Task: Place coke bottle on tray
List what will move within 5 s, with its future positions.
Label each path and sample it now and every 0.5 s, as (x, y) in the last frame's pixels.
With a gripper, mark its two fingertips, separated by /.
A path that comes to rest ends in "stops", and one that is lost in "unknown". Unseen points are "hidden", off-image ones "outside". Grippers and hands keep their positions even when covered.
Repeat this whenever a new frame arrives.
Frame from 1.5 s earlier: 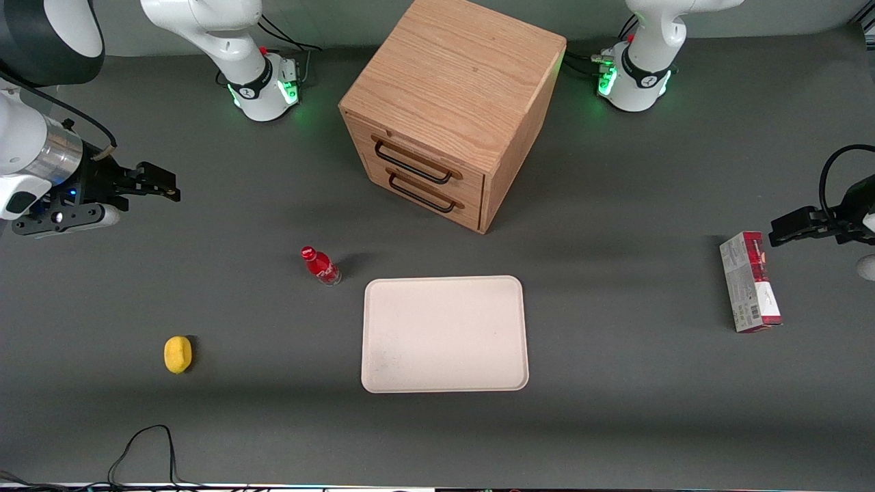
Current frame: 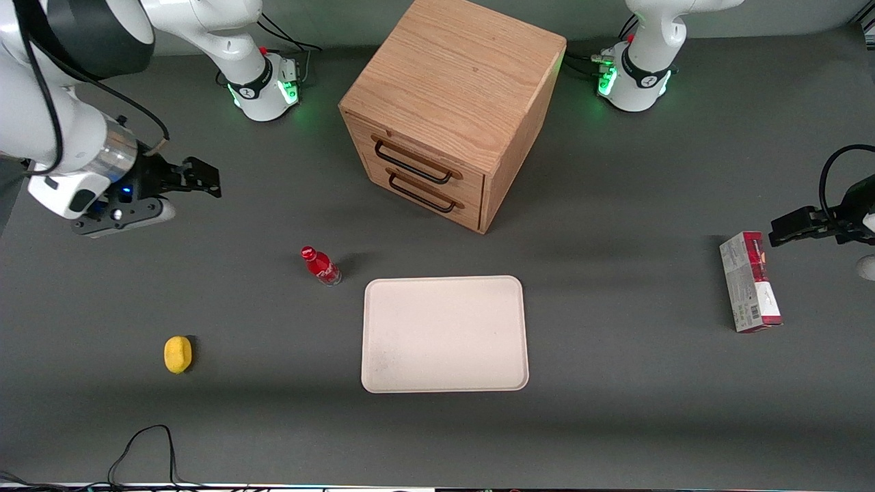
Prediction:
red coke bottle: (321, 267) (321, 267) (321, 267) (321, 267) (321, 267) (321, 267) (321, 267) (322, 267) (312, 268) (267, 263) (270, 282)
gripper: (170, 205)/(217, 193) (239, 207)/(288, 202) (240, 209)/(288, 205) (274, 255)/(317, 253) (291, 258)/(330, 256) (294, 256)/(332, 254) (297, 255)/(328, 253) (306, 253)/(319, 252) (297, 255)/(310, 254) (236, 242)/(252, 241) (234, 262)/(251, 261)

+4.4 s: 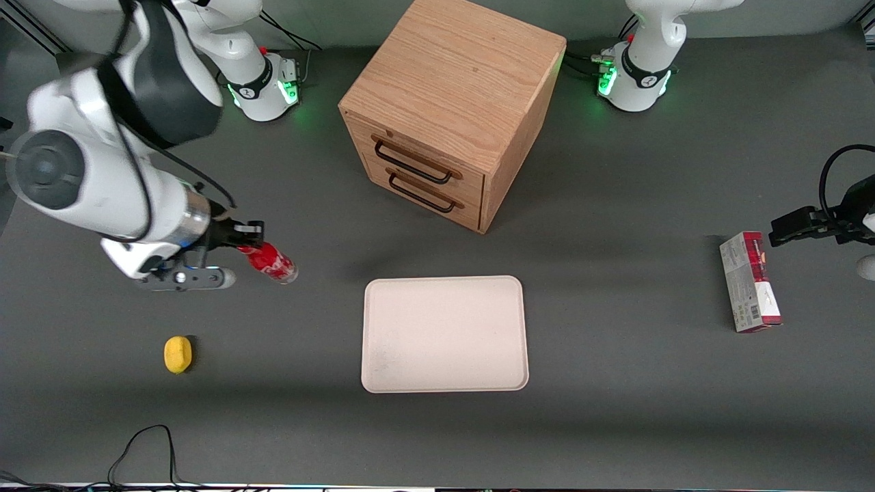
red coke bottle: (269, 261) (258, 274) (326, 318) (363, 344) (367, 350) (370, 356) stops
gripper: (244, 244)/(260, 243) (230, 258)/(247, 257) (295, 309)/(310, 308) (353, 333)/(367, 332) (351, 338)/(365, 337) (353, 341)/(367, 340) (346, 343)/(374, 340) (338, 343)/(380, 339) (308, 316)/(353, 312) (206, 252)/(253, 246) (133, 226)/(181, 219)

